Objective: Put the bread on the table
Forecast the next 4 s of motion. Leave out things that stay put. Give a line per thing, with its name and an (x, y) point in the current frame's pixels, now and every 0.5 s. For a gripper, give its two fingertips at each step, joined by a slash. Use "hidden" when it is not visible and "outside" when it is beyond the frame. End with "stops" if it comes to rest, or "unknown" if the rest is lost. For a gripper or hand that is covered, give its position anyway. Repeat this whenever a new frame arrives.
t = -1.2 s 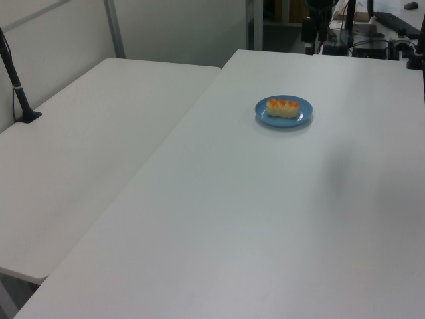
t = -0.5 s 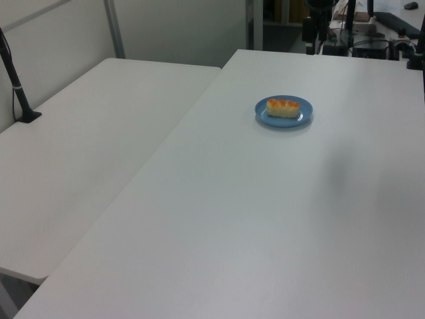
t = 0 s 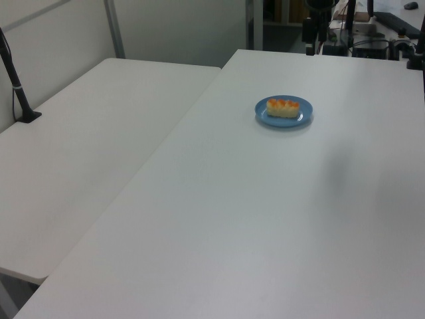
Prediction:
bread loaf: (283, 108) (283, 108) (283, 108) (283, 108) (283, 108) (281, 107) (273, 111) (263, 133) (261, 151)
gripper: (322, 42)/(311, 55) (306, 58)/(298, 71) (296, 85)/(290, 99) (290, 95)/(283, 109) (288, 100)/(281, 112) (281, 108)/(277, 115) (279, 103)/(275, 110) (264, 132)/(259, 140) (265, 130)/(256, 147)

